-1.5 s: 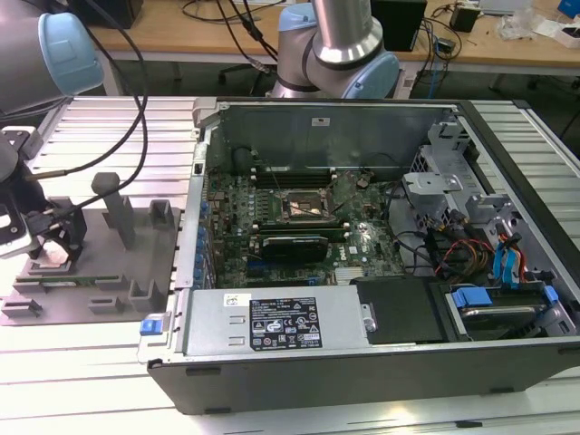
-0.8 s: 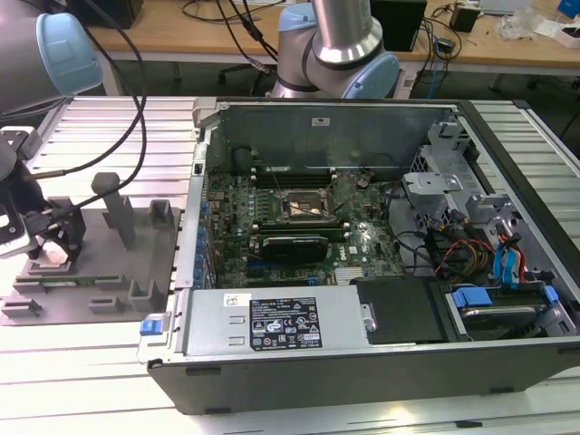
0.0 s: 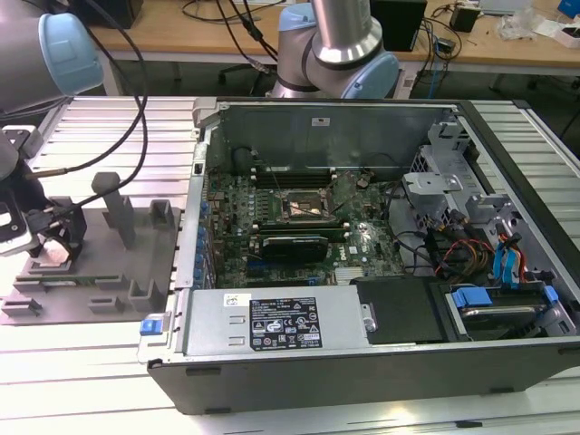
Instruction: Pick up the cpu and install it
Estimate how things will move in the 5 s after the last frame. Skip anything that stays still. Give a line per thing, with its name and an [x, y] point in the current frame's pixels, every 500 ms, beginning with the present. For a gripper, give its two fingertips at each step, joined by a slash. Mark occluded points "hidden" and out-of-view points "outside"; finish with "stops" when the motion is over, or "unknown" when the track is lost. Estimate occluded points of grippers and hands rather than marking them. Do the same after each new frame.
square silver CPU: [53, 254] [53, 253] [52, 253] [49, 250] [45, 246] [41, 242] [39, 240] [38, 238] [36, 237] [35, 235] [31, 230]
gripper: [77, 254]/[41, 254] [76, 254]/[40, 254] [73, 254]/[43, 254] [70, 251]/[40, 251] [68, 247]/[37, 247] [64, 242]/[33, 242] [64, 242]/[33, 242] [64, 241]/[32, 241] [61, 238]/[30, 238] [60, 235]/[28, 235] [57, 232]/[25, 232]

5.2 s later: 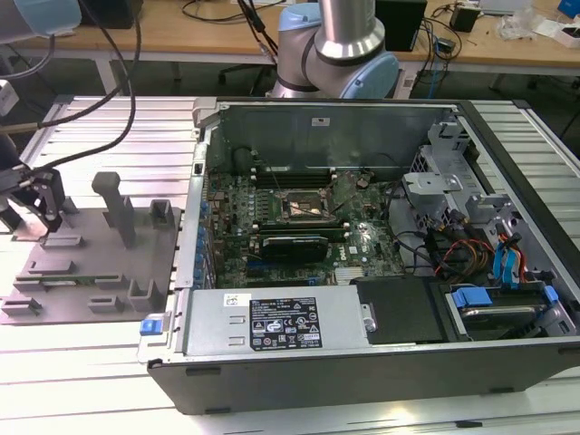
square silver CPU: [29, 228] [26, 226] [24, 223] [21, 220] [18, 215] [14, 210] [11, 205] [8, 201] [5, 195] [2, 188] [0, 181]
gripper: [55, 229]/[23, 229] [52, 225]/[19, 225] [51, 221]/[17, 221] [49, 219]/[15, 219] [48, 217]/[14, 217] [44, 211]/[9, 211] [40, 206]/[5, 206] [37, 202]/[2, 202] [34, 197]/outside [29, 190]/outside [25, 184]/outside

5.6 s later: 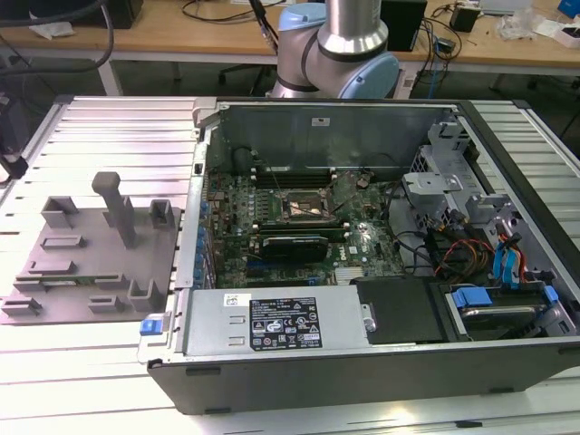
square silver CPU: [0, 173] hidden hidden hidden hidden hidden hidden hidden [8, 146] [26, 144] [41, 142]
gripper: [20, 176]/outside [15, 170]/outside [10, 163]/outside [8, 159]/outside [5, 155]/outside [3, 151]/outside [4, 151]/outside [18, 151]/outside [36, 150]/outside [55, 148]/[15, 148] [70, 147]/[30, 147]

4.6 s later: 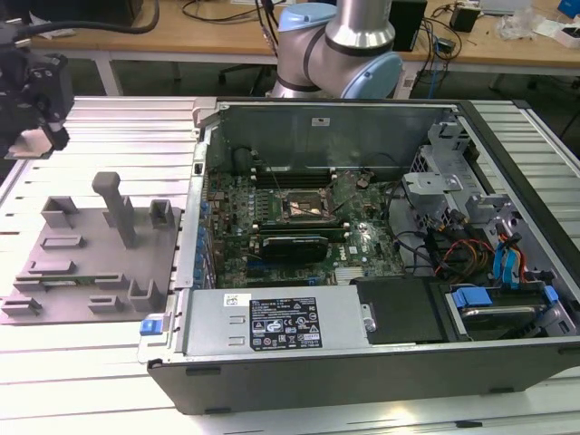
square silver CPU: [29, 144] [44, 142] [60, 140] [77, 138] [98, 135] [125, 134] [142, 132] [172, 131] [200, 130] [223, 129] [245, 128]
gripper: [59, 148]/[19, 148] [73, 146]/[34, 146] [90, 143]/[51, 143] [104, 142]/[65, 141] [124, 139]/[86, 139] [149, 138]/[111, 137] [168, 137]/[130, 137] [194, 136]/[157, 136] [221, 135]/[184, 134] [241, 134]/[205, 134] [262, 133]/[226, 133]

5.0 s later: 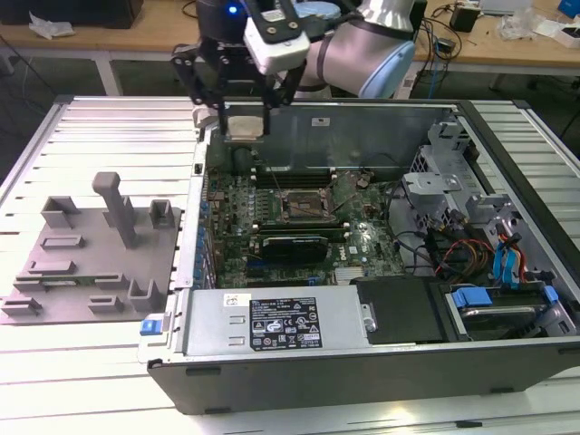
square silver CPU: [245, 128] [267, 128] [289, 128] [305, 128] [313, 127] [315, 130] [315, 134] [315, 141] [315, 147] [314, 154] [313, 159]
gripper: [262, 133]/[226, 133] [285, 132]/[249, 132] [304, 132]/[269, 132] [323, 132]/[288, 132] [330, 131]/[295, 131] [330, 133]/[295, 133] [331, 140]/[297, 140] [331, 146]/[297, 146] [330, 152]/[297, 152] [329, 157]/[297, 158] [328, 162]/[296, 162]

